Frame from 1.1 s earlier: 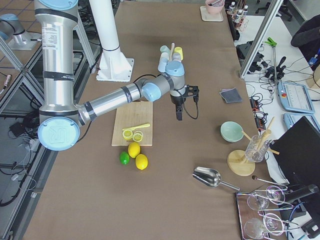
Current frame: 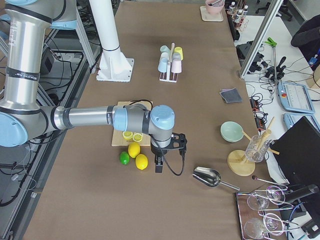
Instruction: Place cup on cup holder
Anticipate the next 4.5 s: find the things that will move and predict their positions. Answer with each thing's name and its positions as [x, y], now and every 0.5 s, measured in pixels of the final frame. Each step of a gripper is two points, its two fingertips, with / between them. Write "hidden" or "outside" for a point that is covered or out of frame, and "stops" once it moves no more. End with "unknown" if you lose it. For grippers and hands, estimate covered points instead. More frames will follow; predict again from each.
robot's right gripper: [159, 152]/[159, 170] [154, 161]/[153, 180] [158, 162]/[156, 181] [162, 159]/[159, 177] stops

